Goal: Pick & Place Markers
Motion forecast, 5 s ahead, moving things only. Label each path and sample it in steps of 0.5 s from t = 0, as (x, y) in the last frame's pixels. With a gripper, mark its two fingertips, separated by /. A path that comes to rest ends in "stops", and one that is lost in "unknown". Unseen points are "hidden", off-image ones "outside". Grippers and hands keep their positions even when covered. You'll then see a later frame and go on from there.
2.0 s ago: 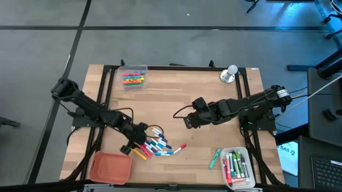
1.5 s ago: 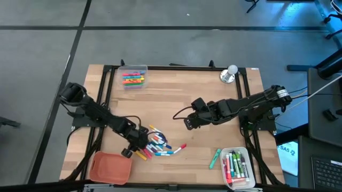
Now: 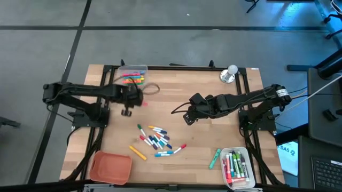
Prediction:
pink highlighter: (138, 102) (135, 94) (133, 86) (131, 82) stops
yellow highlighter: (138, 153) (138, 153) (138, 153) (138, 153) (138, 153) (138, 152) (140, 146) (141, 141) (140, 127) (137, 107) (134, 87)
robot's left gripper: (135, 100)/(135, 103) (129, 77)/(129, 80) (131, 82)/(132, 87) (138, 129)/(136, 133) (142, 144)/(140, 148) (143, 150)/(140, 157) (140, 149)/(138, 154) (141, 145)/(140, 147) (141, 118)/(141, 120) (133, 88)/(134, 90) (132, 78)/(133, 81)
robot's right gripper: (188, 112)/(195, 107) (188, 111)/(195, 107) (188, 112)/(195, 107) (188, 110)/(195, 105) (187, 109)/(195, 104) (187, 111)/(194, 106) (187, 110)/(194, 105) (186, 109)/(193, 103) (187, 111)/(193, 105) (185, 116)/(192, 111) (185, 120)/(192, 116)

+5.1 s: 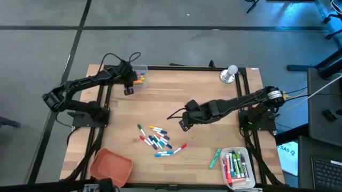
yellow-capped white marker: (156, 128) (155, 128) (155, 128) (155, 128) (143, 134) (130, 140) (119, 153) (116, 163) (117, 167) stops
robot's left gripper: (133, 79)/(133, 83) (147, 99)/(147, 105) (150, 117)/(149, 124) (153, 123)/(152, 130) (153, 127)/(152, 129) (138, 125)/(138, 127) (110, 152)/(110, 153) (112, 163)/(111, 165) (115, 160)/(112, 164) (139, 125)/(138, 130) (141, 128)/(139, 131)
robot's right gripper: (185, 120)/(192, 116) (184, 121)/(191, 115) (180, 119)/(187, 113) (179, 122)/(185, 117) (179, 124)/(186, 119) (178, 122)/(185, 117) (176, 116)/(183, 110) (176, 118)/(181, 112) (176, 118)/(181, 112) (175, 119)/(181, 113) (176, 124)/(182, 118)

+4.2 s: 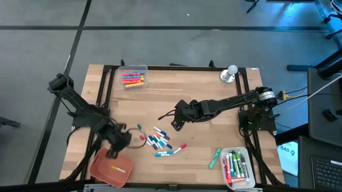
green-capped white marker: (141, 130) hidden hidden hidden (111, 157) (115, 172) stops
red-capped white marker: (145, 140) (145, 140) (145, 140) (145, 140) (145, 140) (145, 140) (145, 140) (144, 139) (141, 138) (127, 149) (115, 163)
robot's left gripper: (123, 144)/(122, 150) (143, 126)/(140, 130) (140, 128)/(139, 130) (123, 127)/(122, 128) (109, 156)/(108, 158) (116, 151)/(113, 156) (143, 133)/(141, 137) (143, 137)/(141, 140) (139, 137)/(139, 139) (121, 146)/(120, 148) (107, 162)/(106, 164)

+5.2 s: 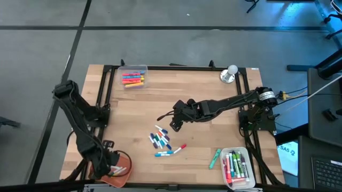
navy-capped white marker: (161, 129) (161, 129) (161, 129) (161, 129) (161, 129) (161, 129) (143, 122) (113, 148) (108, 166) stops
robot's left gripper: (106, 164)/(106, 166) (109, 162)/(106, 167) (122, 142)/(119, 149) (148, 126)/(146, 132) (161, 127)/(160, 130) (158, 128)/(157, 131) (140, 122)/(140, 124) (110, 148)/(109, 149) (103, 164)/(102, 166) (110, 161)/(107, 167) (138, 134)/(137, 139)
robot's right gripper: (173, 118)/(178, 112) (173, 121)/(178, 115) (173, 121)/(178, 115) (179, 121)/(185, 115) (187, 124)/(194, 118) (189, 124)/(195, 119) (188, 121)/(195, 116) (182, 118)/(189, 112) (180, 115)/(186, 109) (179, 116)/(185, 110) (178, 118)/(185, 112)

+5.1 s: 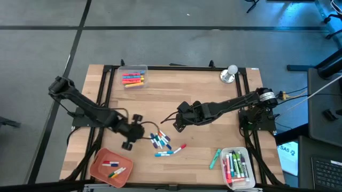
purple-capped white marker: (153, 142) (153, 142) (153, 142) (148, 141) (125, 148) (114, 158) stops
navy-capped white marker: (154, 140) (154, 140) (155, 139) (156, 138) (156, 138) (156, 138) (156, 138) (156, 138) (154, 139) (150, 141) (147, 142)
robot's left gripper: (142, 134)/(141, 138) (152, 142)/(150, 145) (152, 140)/(150, 143) (148, 139)/(148, 140) (114, 151)/(113, 152) (115, 154)/(112, 159) (141, 129)/(140, 134) (153, 132)/(151, 135) (152, 134)/(151, 135) (149, 134)/(148, 134) (122, 139)/(122, 139)
robot's right gripper: (178, 118)/(185, 113) (181, 122)/(187, 116) (182, 124)/(188, 118) (183, 126)/(189, 119) (182, 122)/(188, 116) (180, 122)/(186, 116) (182, 126)/(188, 121) (187, 130)/(194, 125) (189, 129)/(196, 124) (189, 127)/(196, 122) (185, 123)/(192, 118)

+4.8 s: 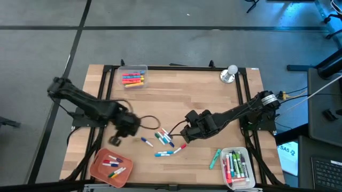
robot's left gripper: (128, 137)/(127, 137) (144, 135)/(143, 137) (151, 140)/(149, 145) (152, 137)/(151, 141) (153, 128)/(153, 133) (157, 131)/(157, 135) (155, 134)/(154, 138) (154, 134)/(154, 136) (154, 132)/(154, 133) (150, 128)/(150, 129) (143, 127)/(143, 127)
robot's right gripper: (187, 126)/(194, 120) (181, 121)/(188, 116) (180, 125)/(187, 119) (181, 125)/(187, 119) (181, 123)/(187, 117) (179, 122)/(185, 116) (175, 121)/(180, 115) (175, 119)/(180, 113) (174, 116)/(180, 110) stops

